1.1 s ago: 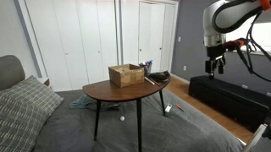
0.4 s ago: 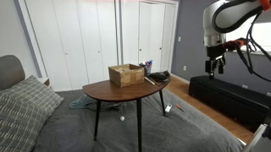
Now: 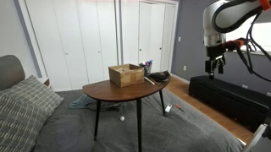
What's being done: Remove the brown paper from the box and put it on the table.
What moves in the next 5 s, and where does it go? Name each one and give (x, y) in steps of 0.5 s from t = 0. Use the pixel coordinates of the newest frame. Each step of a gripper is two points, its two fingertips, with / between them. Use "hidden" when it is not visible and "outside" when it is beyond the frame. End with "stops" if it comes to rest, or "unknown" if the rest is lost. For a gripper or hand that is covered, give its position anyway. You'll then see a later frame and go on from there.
gripper: (220, 73)/(211, 78) (202, 60)/(195, 66) (173, 53)/(164, 57) (155, 55)/(145, 57) (153, 56)/(142, 58) (147, 58)/(137, 59) (137, 63)/(126, 64) (133, 67)/(123, 69) (132, 68)/(123, 70) (129, 72)/(123, 73) (126, 71)/(125, 71)

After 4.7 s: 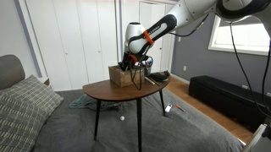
brown paper: (124, 71) (122, 67) (120, 61) (114, 59) (106, 69) (106, 81) (112, 88) (123, 88) (134, 88) (138, 89) (138, 89)
gripper: (128, 72)/(124, 73) (125, 69)/(125, 69) (124, 60)/(124, 60) (118, 58)/(118, 58) (111, 68)/(111, 68) (111, 80)/(111, 80) (119, 87)/(119, 87) (133, 85)/(133, 85) (144, 83)/(144, 83) (147, 77)/(147, 78) (149, 59)/(148, 59)

